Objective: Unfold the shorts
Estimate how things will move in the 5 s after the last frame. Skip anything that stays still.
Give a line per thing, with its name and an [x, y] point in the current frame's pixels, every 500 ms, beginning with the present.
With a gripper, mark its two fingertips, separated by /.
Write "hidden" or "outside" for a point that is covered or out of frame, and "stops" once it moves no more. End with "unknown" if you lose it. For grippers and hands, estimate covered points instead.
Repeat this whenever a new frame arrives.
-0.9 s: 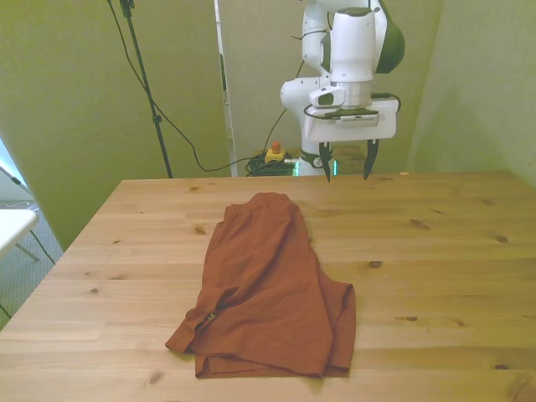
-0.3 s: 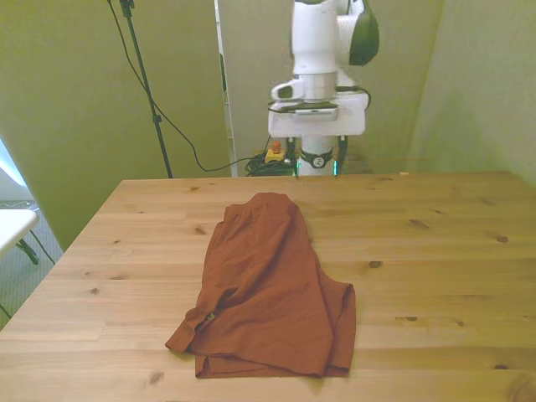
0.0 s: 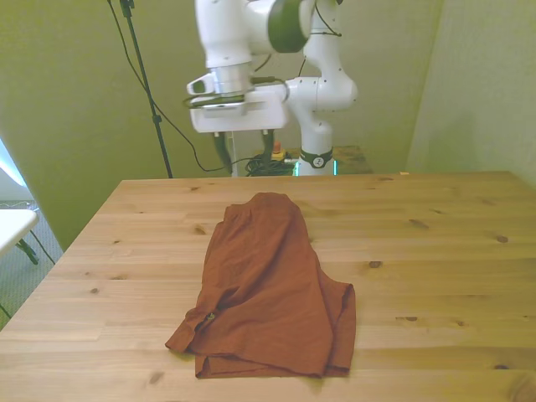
rust-brown shorts: [267, 295] [267, 295] [267, 295] [267, 295] [267, 295] [268, 294] [268, 293] [268, 292] [276, 290] [282, 289] [283, 290]
gripper: [226, 171]/[259, 171] [203, 197]/[230, 194] [225, 196]/[250, 182] [226, 208]/[251, 192] [237, 218]/[262, 201] [241, 217]/[262, 201] [242, 208]/[254, 199] [252, 199]/[253, 198] [307, 179]/[307, 179] [346, 185]/[347, 184] [350, 187]/[362, 178]

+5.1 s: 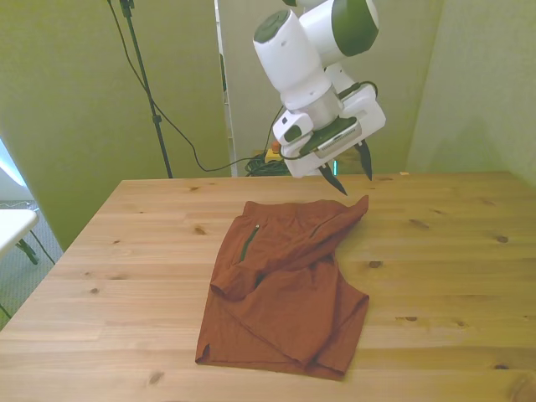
rust-brown shorts: [283, 290] [283, 290] [283, 290] [283, 290] [283, 290] [283, 289] [284, 289] [284, 288] [302, 287] [314, 291] [326, 296]
gripper: [346, 189]/[364, 178] [249, 234]/[286, 231] [218, 258]/[251, 274] [216, 275]/[250, 293] [221, 279]/[254, 296] [226, 282]/[247, 293] [245, 283]/[253, 287] [308, 280]/[308, 280] [419, 272]/[419, 272] [491, 298]/[491, 298] [491, 289]/[503, 288]

